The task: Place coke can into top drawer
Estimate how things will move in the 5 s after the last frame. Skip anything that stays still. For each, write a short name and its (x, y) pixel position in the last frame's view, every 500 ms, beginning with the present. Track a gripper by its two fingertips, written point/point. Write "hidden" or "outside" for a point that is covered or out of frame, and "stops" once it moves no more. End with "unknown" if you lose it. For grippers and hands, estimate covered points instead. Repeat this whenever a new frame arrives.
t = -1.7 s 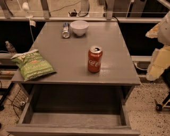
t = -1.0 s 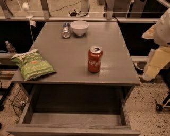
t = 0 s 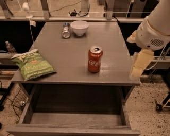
red coke can: (95, 59) (95, 59) (95, 59) (95, 59) (95, 59) (95, 59) (95, 59) (95, 58) (95, 57) (97, 56) (100, 54)
robot gripper with yellow fingers: (133, 78)/(127, 40) (127, 74)/(125, 39) (119, 68)/(121, 38) (112, 65)/(115, 38) (106, 64)/(110, 39) (102, 64)/(106, 39) (97, 65)/(103, 39) (94, 64)/(99, 42) (92, 61)/(96, 48) (94, 59)/(98, 47) (98, 57)/(102, 45)

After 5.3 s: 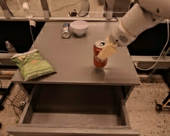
red coke can: (100, 54) (97, 65) (90, 83) (90, 85) (91, 90) (91, 94) (88, 99) (89, 103) (89, 105) stops
robot gripper with yellow fingers: (98, 57)/(102, 45) (95, 69)/(99, 53) (88, 89)/(91, 69) (89, 91)/(91, 71) (90, 97)/(93, 78) (90, 101)/(92, 83) (87, 106)/(90, 87) (87, 109)/(90, 92) (88, 111)/(90, 94) (88, 112)/(91, 96) (88, 112)/(91, 96)

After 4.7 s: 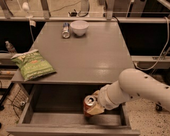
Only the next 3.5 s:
robot gripper with yellow fingers: (88, 112)/(91, 96) (87, 112)/(91, 97) (87, 111)/(91, 97) (87, 111)/(91, 97) (86, 112)/(91, 97) (86, 114)/(91, 95) (87, 119)/(93, 91) (88, 122)/(95, 88)

